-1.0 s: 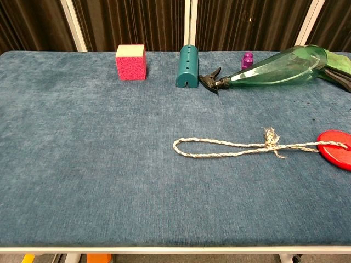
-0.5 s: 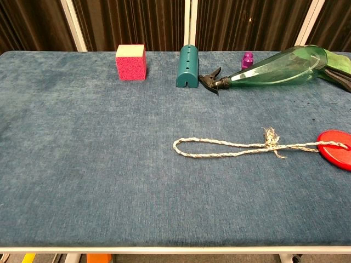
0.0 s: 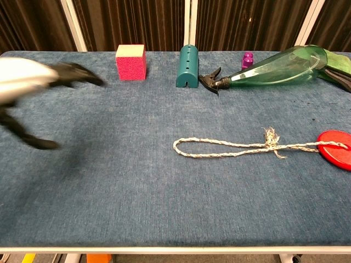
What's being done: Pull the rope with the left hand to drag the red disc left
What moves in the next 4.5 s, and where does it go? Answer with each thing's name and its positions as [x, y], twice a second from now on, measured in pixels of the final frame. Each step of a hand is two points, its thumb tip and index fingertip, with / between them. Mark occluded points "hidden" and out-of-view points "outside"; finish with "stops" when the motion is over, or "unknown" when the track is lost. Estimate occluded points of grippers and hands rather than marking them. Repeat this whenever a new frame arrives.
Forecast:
red disc: [343, 151] [343, 151] [343, 151] [341, 151] [289, 151] [274, 149] [139, 134] [59, 124] [47, 123] [47, 123]
knotted white rope loop: [258, 147] [258, 147] [258, 147] [253, 149] [216, 155] [188, 134] [62, 110] [8, 105] [15, 112] [29, 108]
five-fingered robot hand: [58, 146]/[105, 84] [143, 174]/[193, 127] [149, 183]/[196, 145] [141, 182]/[192, 139] [140, 169]/[177, 141] [116, 128]/[120, 108] outside outside outside [36, 105]/[67, 67]

